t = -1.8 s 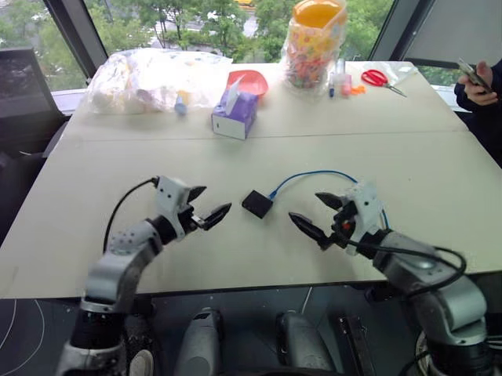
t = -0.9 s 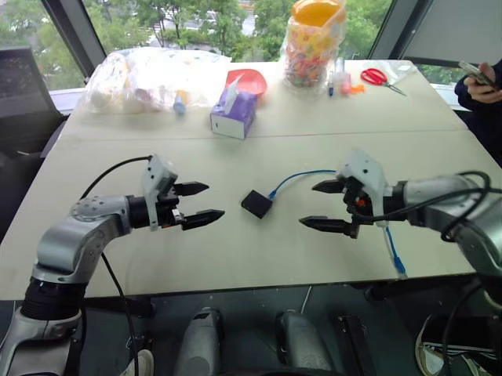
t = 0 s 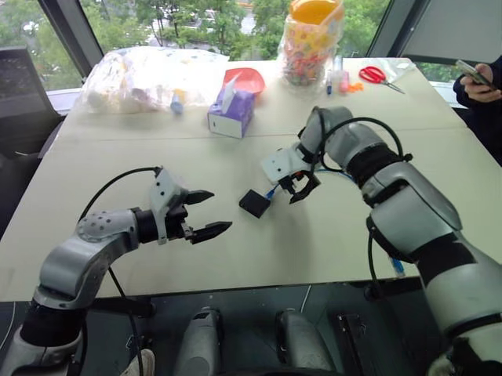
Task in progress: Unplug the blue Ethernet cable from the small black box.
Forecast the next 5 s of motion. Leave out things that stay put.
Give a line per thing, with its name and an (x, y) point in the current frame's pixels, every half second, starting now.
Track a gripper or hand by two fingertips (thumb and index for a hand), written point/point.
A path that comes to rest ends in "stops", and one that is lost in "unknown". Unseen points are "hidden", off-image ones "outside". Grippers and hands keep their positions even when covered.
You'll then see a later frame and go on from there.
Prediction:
small black box: (256, 204) (253, 204) (259, 189) (253, 197) (250, 198) (251, 198) (251, 208) (250, 217) (252, 223) (253, 221) (252, 219)
blue Ethernet cable: (356, 185) (356, 185) (361, 206) (358, 230) (356, 244) (358, 249) (359, 252) (361, 255) (341, 274) (325, 282) (318, 282)
left gripper: (215, 194)/(233, 222) (209, 193)/(230, 219) (221, 190)/(233, 225) (230, 181)/(238, 219) (230, 179)/(237, 216) (230, 182)/(236, 219) (232, 183)/(237, 222) (235, 184)/(238, 224) (238, 183)/(239, 228) (244, 189)/(242, 238) (251, 200)/(247, 250)
right gripper: (272, 183)/(289, 204) (264, 192)/(272, 198) (273, 197)/(277, 203) (267, 215)/(269, 219) (264, 215)/(265, 220) (267, 212)/(267, 218) (268, 220)/(268, 226) (269, 227)/(269, 233) (273, 235)/(274, 240) stops
human hand: (478, 66)/(461, 80) (476, 67)/(456, 80) (474, 65)/(455, 79) (478, 65)/(459, 81) (482, 66)/(463, 81) (482, 68)/(463, 82) (483, 71)/(464, 83) (483, 74)/(464, 84) (492, 77)/(478, 88) (499, 81)/(488, 92) (500, 85)/(492, 96)

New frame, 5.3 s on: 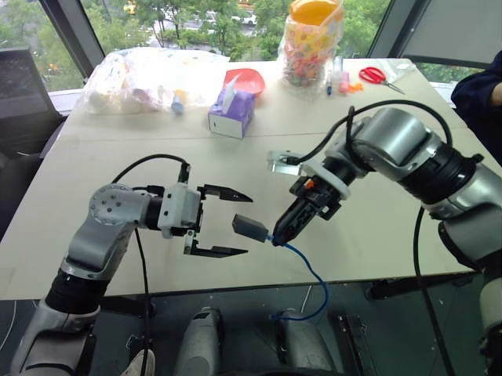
small black box: (250, 228) (249, 232) (247, 232) (238, 217) (224, 194) (217, 178) (220, 177) (223, 176) stops
blue Ethernet cable: (318, 282) (317, 284) (316, 284) (314, 271) (312, 248) (310, 233) (311, 232) stops
left gripper: (253, 201)/(249, 251) (253, 212)/(249, 246) (251, 225)/(249, 240) (242, 212)/(241, 224) (229, 187)/(229, 199) (220, 170)/(223, 182) (223, 169)/(225, 181) (225, 169)/(228, 180) stops
right gripper: (272, 241)/(275, 246) (270, 242)/(275, 251) (268, 238)/(275, 253) (266, 208)/(272, 230) (270, 165)/(265, 191) (264, 147)/(253, 172) (257, 154)/(249, 172) (249, 161)/(245, 171) (247, 163)/(244, 172) stops
human hand: (500, 87)/(494, 97) outside outside outside outside (492, 71)/(482, 77) (479, 75)/(468, 83) (465, 79)/(454, 90) (467, 80)/(450, 94) stops

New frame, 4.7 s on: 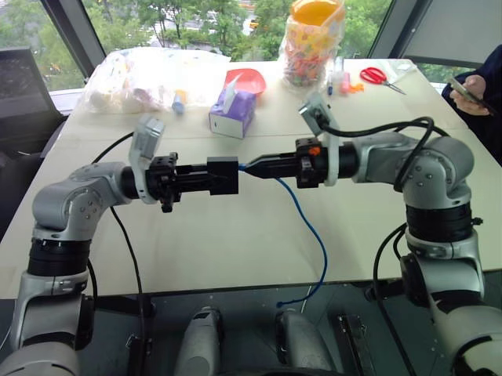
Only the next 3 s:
small black box: (223, 175) (225, 175) (206, 164) (230, 151) (242, 151) (246, 161) (249, 171)
blue Ethernet cable: (312, 230) (313, 230) (336, 216) (360, 189) (366, 190) (369, 196) (371, 201)
left gripper: (225, 168)/(227, 179) (227, 168)/(230, 179) (206, 157)/(209, 168) (231, 145)/(236, 157) (243, 145)/(249, 158) (247, 152)/(255, 168) (250, 158)/(261, 178)
right gripper: (246, 165)/(244, 170) (248, 164)/(246, 169) (289, 136)/(288, 140) (316, 110)/(313, 114) (316, 124)/(313, 128) (313, 129)/(309, 133) (310, 135)/(306, 138)
human hand: (467, 81)/(452, 95) (470, 78)/(453, 94) (466, 83)/(453, 93) (465, 81)/(452, 92) (470, 79)/(456, 92) (477, 80)/(463, 92) (485, 81)/(471, 92)

